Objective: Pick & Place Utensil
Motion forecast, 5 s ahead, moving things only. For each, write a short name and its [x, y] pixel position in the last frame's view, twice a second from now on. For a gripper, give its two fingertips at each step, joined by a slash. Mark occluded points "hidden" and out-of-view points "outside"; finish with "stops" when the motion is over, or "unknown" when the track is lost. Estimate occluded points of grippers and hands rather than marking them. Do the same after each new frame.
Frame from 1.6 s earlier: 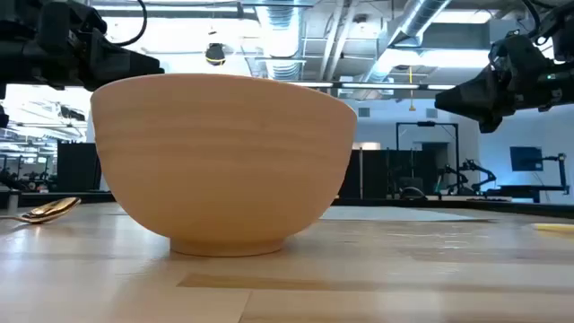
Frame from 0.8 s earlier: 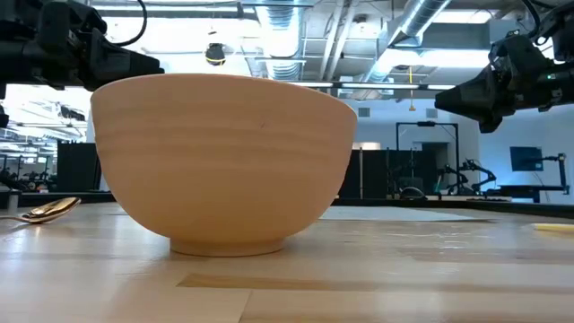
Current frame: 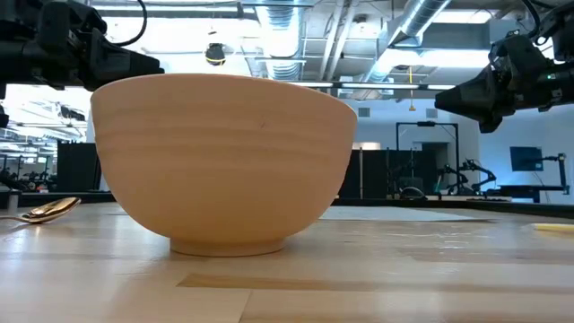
left gripper: [164, 71]/[159, 61] [164, 71]/[159, 61] [164, 71]/[159, 61] [164, 71]/[159, 61] [164, 71]/[159, 61] [164, 71]/[159, 61] [164, 71]/[159, 61] [164, 71]/[159, 61] [164, 71]/[159, 61] [164, 66]/[159, 54] [180, 61]/[174, 47]

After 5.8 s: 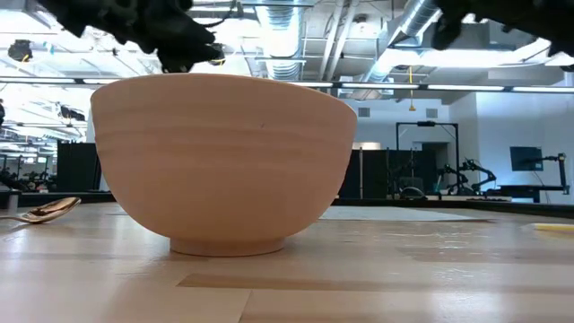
peach bowl: [223, 161] [223, 161] [223, 161] [223, 161] [210, 132] [244, 134] [291, 146] [290, 164] [288, 181] stops
left gripper: [222, 55]/[214, 37] [216, 85]/[219, 66] [189, 121]/[205, 104] [180, 127]/[189, 119] [172, 103]/[178, 98] [214, 119]/[218, 115] [268, 147]/[271, 143] [266, 160]/[269, 156] [263, 172]/[268, 169] [268, 127]/[273, 121] [260, 65]/[262, 54]
right gripper: outside [352, 40]/[356, 27] [337, 60]/[339, 46] [336, 61]/[338, 47] [336, 61]/[338, 47] [344, 65]/[345, 54] [353, 69]/[352, 64] [354, 72]/[353, 67] [355, 74]/[353, 69] [350, 80]/[347, 75] [346, 82]/[343, 74]

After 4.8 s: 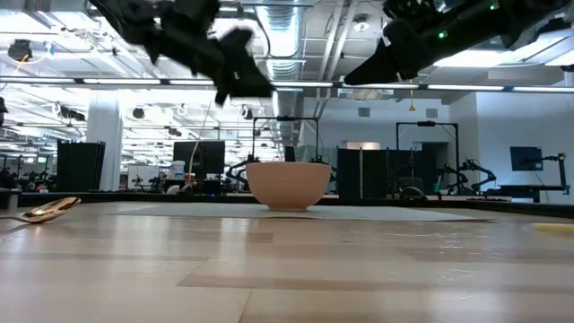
peach bowl: [288, 185] [288, 185] [288, 185] [288, 185] [288, 185] [288, 185] [288, 185] [288, 185] [288, 185] [279, 179] [317, 182]
fork with pink handle: hidden hidden hidden hidden hidden hidden hidden hidden [278, 52] hidden [187, 202]
left gripper: [271, 95]/[276, 88] [248, 30]/[245, 16] [195, 53]/[212, 38] [140, 82]/[178, 68] [137, 83]/[177, 71] [137, 83]/[179, 71] [137, 83]/[180, 72] [138, 83]/[182, 71] stops
right gripper: [347, 83]/[343, 78] [345, 80]/[342, 70] [360, 75]/[342, 54] [376, 70]/[342, 39] [438, 126]/[414, 101] [504, 187]/[491, 170] [570, 247]/[569, 238] [431, 153]/[429, 146] [277, 48]/[274, 44] [264, 103]/[260, 70] [253, 114]/[253, 82]

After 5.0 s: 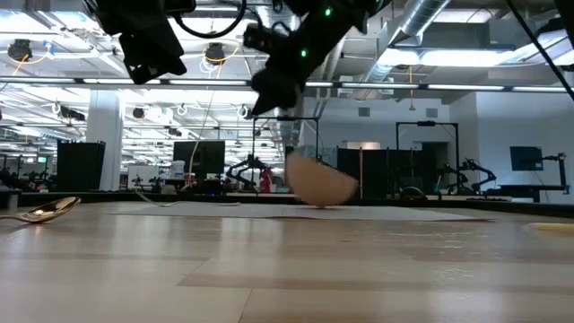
peach bowl: [319, 182] [316, 181] [312, 181] [304, 186] stops
fork with pink handle: [187, 202] [187, 202] [187, 202] [187, 202] [187, 202] [188, 200] [200, 174] [237, 100] [281, 77] [313, 128] [314, 154]
left gripper: [139, 83]/[185, 71] [181, 107]/[206, 98] [213, 140]/[223, 135] [204, 194]/[220, 193] [197, 196]/[216, 196] [189, 203]/[196, 201] [202, 177]/[207, 174] [231, 106]/[236, 103] [282, 85]/[285, 80] [311, 132]/[314, 128] [310, 160]/[309, 154]
right gripper: [252, 115]/[252, 83] [281, 75]/[281, 38] [312, 53]/[310, 11] [338, 96]/[330, 49] [315, 121]/[322, 61] [306, 126]/[319, 70] [293, 113]/[311, 57] [291, 116]/[305, 62] [352, 101]/[341, 55] [373, 102]/[352, 68] [371, 105]/[351, 66]

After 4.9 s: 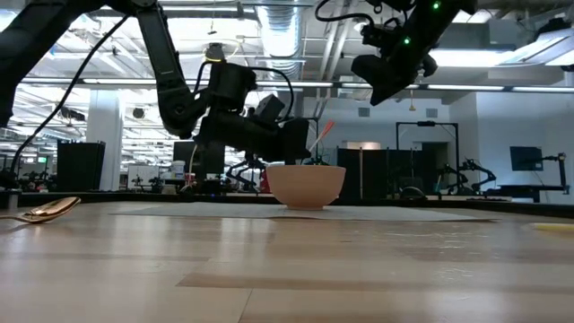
fork with pink handle: [314, 146] [312, 172] [309, 177] stops
gold spoon with green handle: [23, 215] [23, 215] [23, 215] [23, 215] [23, 215] [24, 216] [30, 217] [42, 218] [77, 206] [165, 150] [236, 144]
left gripper: [309, 158]/[311, 154] [314, 142]/[305, 135] [283, 100]/[277, 91] [185, 99]/[193, 87] [70, 163]/[84, 160] [30, 191]/[43, 188] [12, 219]/[24, 215] [30, 226]/[40, 223] [74, 211]/[83, 207] [188, 145]/[195, 140] [252, 141]/[258, 137]
right gripper: [371, 105]/[352, 66] [370, 106]/[351, 65] [362, 106]/[344, 62] [341, 107]/[327, 57] [322, 112]/[316, 55] [323, 114]/[316, 57] [323, 114]/[316, 57] [323, 114]/[316, 57] [323, 114]/[316, 57] [325, 113]/[318, 59] [335, 109]/[331, 68]

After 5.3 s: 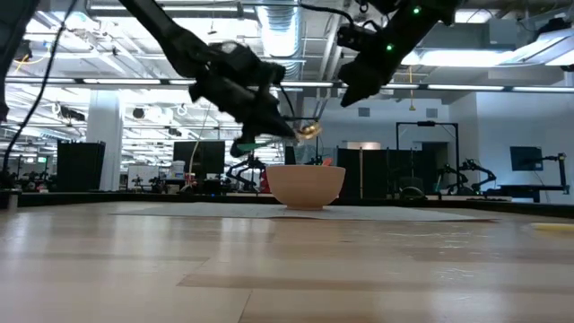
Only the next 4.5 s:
gold spoon with green handle: [279, 140] [271, 156] [266, 162] [267, 156] [250, 103] [230, 101] [226, 103] hidden hidden hidden
left gripper: [291, 139]/[296, 135] [281, 156]/[286, 153] [278, 163]/[283, 161] [279, 157]/[284, 154] [267, 102]/[271, 99] [252, 101]/[257, 97] stops
right gripper: [342, 106]/[338, 74] [337, 117]/[340, 86] [336, 119]/[340, 89] [320, 113]/[335, 81] [293, 78]/[318, 37] [266, 21]/[289, 5] [223, 76]/[232, 59] [192, 130]/[192, 113] [193, 125]/[192, 114] [192, 127]/[191, 119]

